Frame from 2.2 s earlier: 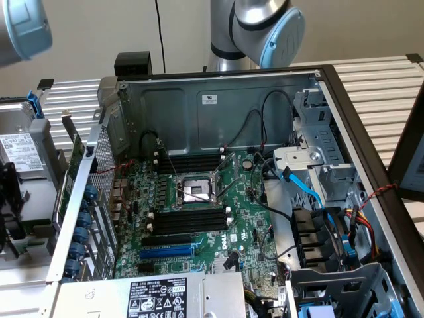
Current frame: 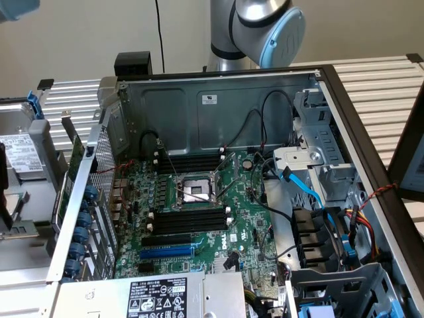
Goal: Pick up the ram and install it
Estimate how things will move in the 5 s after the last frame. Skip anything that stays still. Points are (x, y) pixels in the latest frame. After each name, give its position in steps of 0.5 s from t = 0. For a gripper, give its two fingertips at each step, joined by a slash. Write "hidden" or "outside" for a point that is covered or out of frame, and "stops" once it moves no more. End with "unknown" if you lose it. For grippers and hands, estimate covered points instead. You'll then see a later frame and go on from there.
green RAM stick: (1, 231) (1, 222) (0, 214) (0, 202) (0, 190) (0, 179) (0, 168) (0, 156) (0, 141) (2, 128) (6, 120)
black robot gripper: (5, 230)/(7, 225) (4, 222)/(6, 217) (3, 213)/(5, 209) outside outside outside outside outside outside outside (15, 120)/(17, 115)

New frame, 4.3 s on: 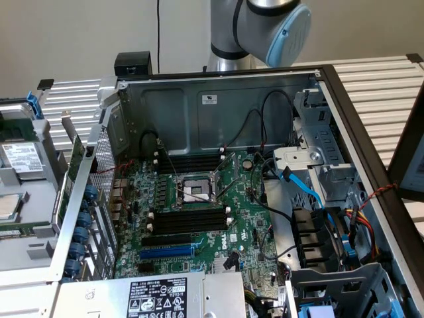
green RAM stick: (0, 131) (4, 123) (14, 118) (31, 116) (48, 115) (65, 113) (83, 112) (100, 110) (118, 109) (134, 109) (149, 108)
black robot gripper: outside outside (22, 119)/(24, 115) (40, 118)/(42, 113) (59, 116)/(60, 112) (77, 115)/(78, 110) (95, 113)/(96, 108) (112, 112)/(114, 107) (131, 110)/(132, 106) (148, 110)/(148, 105) (162, 109)/(163, 105)

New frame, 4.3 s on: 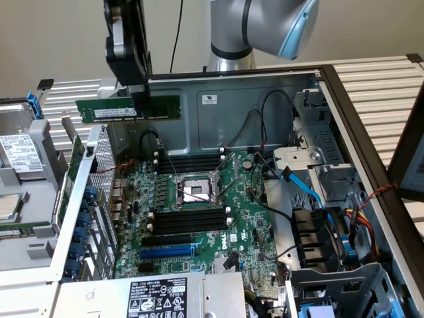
green RAM stick: (129, 109) (143, 108) (154, 107) (161, 103) (168, 100) (175, 97) (178, 97) (179, 99) (180, 101) (182, 104) (182, 109)
black robot gripper: (142, 110)/(142, 105) (156, 110)/(157, 105) (168, 108)/(168, 103) (174, 104)/(175, 100) (181, 101)/(181, 97) (187, 97)/(188, 93) (191, 97)/(191, 93) (192, 99)/(192, 95) (193, 101)/(193, 97) (194, 105)/(194, 101) (194, 110)/(194, 106)

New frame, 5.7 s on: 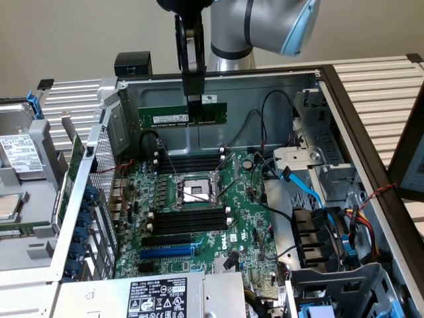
green RAM stick: (183, 116) (184, 122) (185, 128) (186, 135) (187, 144) (187, 148) (187, 152) (187, 155) (187, 158) (187, 161) (188, 165)
black robot gripper: (195, 117)/(195, 113) (196, 123)/(196, 119) (196, 128)/(196, 124) (197, 135)/(197, 131) (198, 144)/(198, 140) (198, 148)/(198, 144) (198, 152)/(198, 148) (198, 155)/(198, 151) (198, 158)/(198, 154) (198, 161)/(198, 157) (198, 165)/(198, 161)

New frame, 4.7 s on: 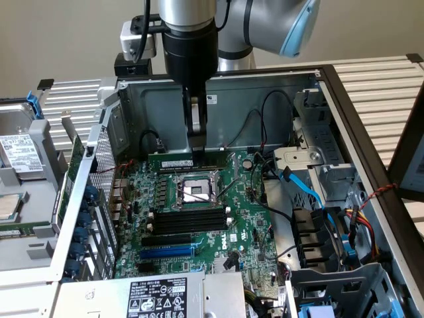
green RAM stick: (187, 162) (188, 167) (188, 173) (189, 179) (189, 187) (190, 193) (190, 196) (190, 200) (190, 203) stops
black robot gripper: (198, 162)/(198, 158) (198, 167)/(198, 163) (199, 173)/(199, 169) (199, 180)/(199, 176) (199, 187)/(199, 183) (199, 193)/(199, 189) (199, 196)/(199, 192) (199, 200)/(199, 196) (199, 202)/(199, 198) stops

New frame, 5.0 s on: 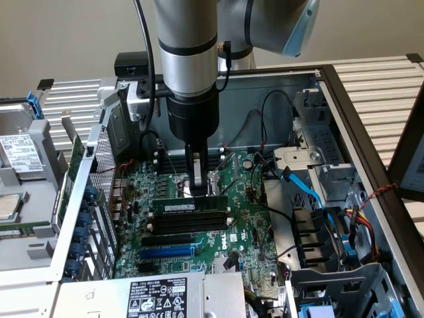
green RAM stick: (190, 205) (190, 207) (190, 208) (189, 210) (189, 210) (188, 211) stops
black robot gripper: (199, 205)/(199, 201) (199, 206)/(199, 202) (199, 208)/(199, 204) (198, 209)/(198, 205) (198, 210)/(198, 206) (198, 210)/(198, 206) (198, 211)/(198, 207) stops

